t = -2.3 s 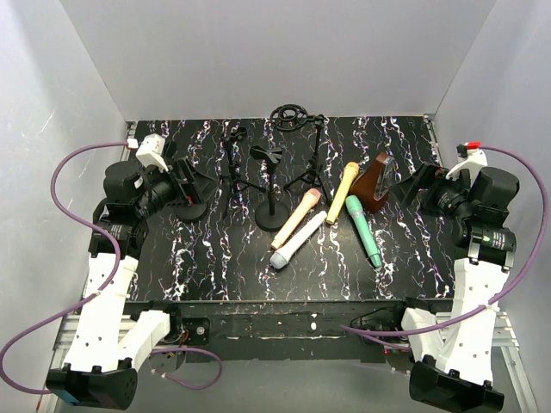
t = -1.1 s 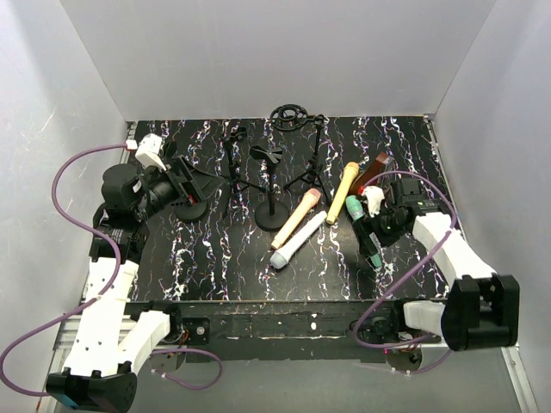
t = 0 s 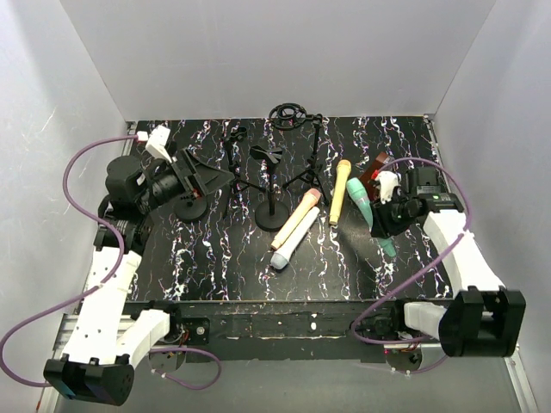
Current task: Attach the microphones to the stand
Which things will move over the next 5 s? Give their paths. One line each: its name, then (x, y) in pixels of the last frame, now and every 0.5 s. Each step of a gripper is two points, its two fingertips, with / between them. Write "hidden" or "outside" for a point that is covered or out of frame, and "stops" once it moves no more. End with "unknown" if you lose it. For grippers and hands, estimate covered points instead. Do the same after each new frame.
green microphone: (370, 215) (356, 195) (348, 184) (347, 185) (346, 187) (327, 181) (259, 134) (249, 108) (241, 85) (242, 79) (244, 85)
robot's left gripper: (217, 178)/(233, 173) (274, 173)/(289, 172) (320, 182)/(342, 185) (336, 177)/(355, 181) (351, 175)/(356, 176) (340, 176)/(347, 179) (267, 129)/(278, 136) (250, 72)/(262, 77) (242, 67)/(253, 72) (239, 69)/(250, 73) (241, 77)/(252, 81)
robot's right gripper: (372, 234)/(380, 230) (355, 218)/(360, 212) (349, 210)/(350, 203) (347, 212)/(348, 206) (347, 213)/(348, 207) (347, 221)/(349, 204) (349, 236)/(354, 216) (348, 249)/(356, 230) (349, 248)/(358, 228) stops

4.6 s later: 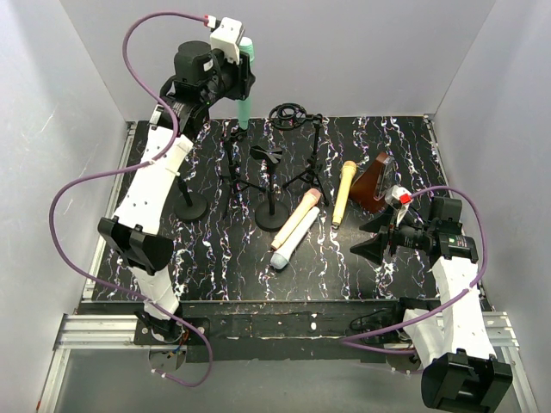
green microphone: (244, 83) (244, 86) (244, 89) (244, 93) (243, 95) (245, 95) (250, 89) (246, 94) stops
robot's left gripper: (241, 73)/(252, 77) (242, 77)/(252, 80) (241, 80)/(251, 84) (242, 88)/(252, 92) (242, 93)/(252, 97) (244, 93)/(253, 97) (234, 123)/(261, 127) (225, 109)/(255, 114) (207, 130)/(239, 137) (210, 158)/(240, 165) (217, 164)/(245, 171)

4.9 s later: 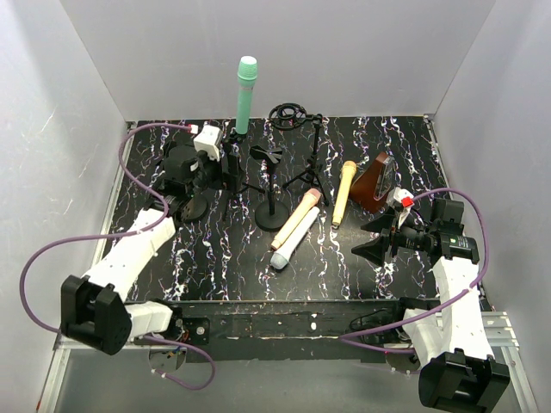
green microphone: (245, 94) (245, 93) (245, 82) (235, 55) (189, 51) (144, 48) (142, 60) stops
black tripod microphone stand: (235, 173) (235, 172) (235, 164) (228, 142) (194, 140) (159, 139) (157, 146) stops
robot's left gripper: (216, 164)/(244, 172) (222, 161)/(238, 165) (232, 153)/(234, 154) (227, 115)/(229, 116) (176, 99)/(178, 99) (147, 120)/(150, 120) (151, 131)/(153, 131) (148, 131)/(157, 131) (125, 132)/(155, 126) (110, 147)/(138, 130) (141, 154)/(161, 133)

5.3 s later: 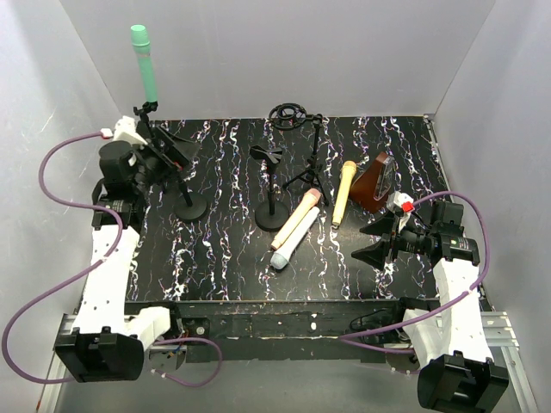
black round-base microphone stand: (270, 191) (270, 191) (270, 191) (270, 191) (270, 191) (270, 190) (259, 188) (251, 196) (277, 219) (315, 233) (337, 229)
robot's left gripper: (178, 161)/(198, 144) (221, 188)/(244, 183) (252, 208)/(274, 216) (256, 211)/(279, 223) (259, 190)/(282, 201) (270, 173)/(280, 177) (269, 171)/(271, 173) (259, 181)/(261, 183) (291, 214)/(292, 217) (333, 220)/(334, 223) (352, 215)/(354, 217)
robot's right gripper: (351, 252)/(359, 230) (351, 252)/(359, 230) (351, 252)/(359, 230) (352, 251)/(359, 230) (352, 251)/(360, 230) (352, 251)/(360, 230) (352, 251)/(360, 230) (352, 251)/(360, 230) (352, 251)/(360, 230) (357, 239)/(370, 222) (370, 219)/(391, 211)

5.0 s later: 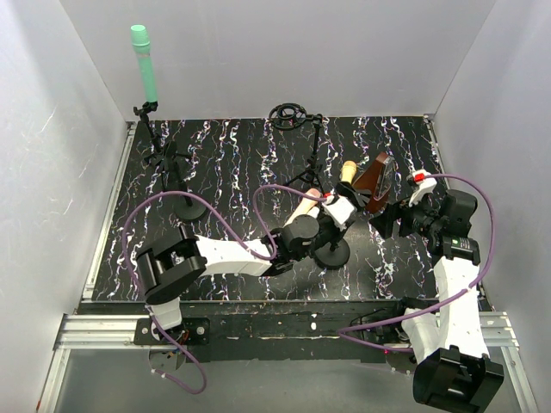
peach microphone: (296, 219) (296, 219) (296, 219) (296, 219) (296, 218) (295, 217) (294, 217) (282, 218) (276, 206) (282, 175) (317, 146)
robot's left gripper: (352, 214)/(354, 216) (344, 206)/(362, 222) (327, 213)/(349, 240) (277, 216)/(303, 232) (273, 228)/(294, 236) (278, 226)/(292, 232) (276, 228)/(286, 233) (269, 228)/(277, 232) (260, 220)/(269, 223) (262, 198)/(271, 202) (297, 150)/(305, 154)
robot's right gripper: (371, 219)/(392, 211) (372, 217)/(393, 209) (370, 218)/(392, 210) (370, 219)/(390, 211) (369, 219)/(390, 211) (369, 220)/(389, 211) (369, 220)/(389, 211) (369, 220)/(389, 211) (376, 220)/(398, 212) (398, 184)/(426, 171) (388, 171)/(405, 153)

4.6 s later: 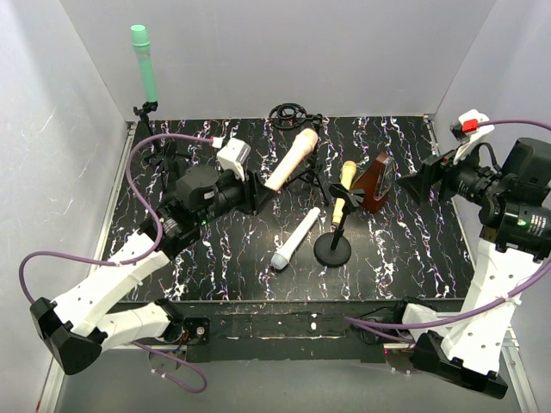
peach microphone: (285, 166) (328, 139) (371, 116) (379, 115) (377, 126) (376, 135) stops
robot's left gripper: (268, 187)/(276, 191) (307, 141)/(314, 144) (350, 139)/(357, 142) (363, 141)/(371, 144) (324, 129)/(345, 137) (341, 118)/(353, 128) (353, 164)/(360, 171) (370, 175)/(373, 184) (371, 171)/(376, 177) stops
robot's right gripper: (398, 178)/(424, 162) (384, 166)/(397, 149) (372, 125)/(377, 125) (361, 124)/(362, 126) (359, 140)/(360, 137) (359, 158)/(358, 152) (361, 157)/(359, 150) (360, 158)/(358, 151) (357, 158)/(356, 152) (356, 155)/(356, 150) (356, 152)/(356, 148)

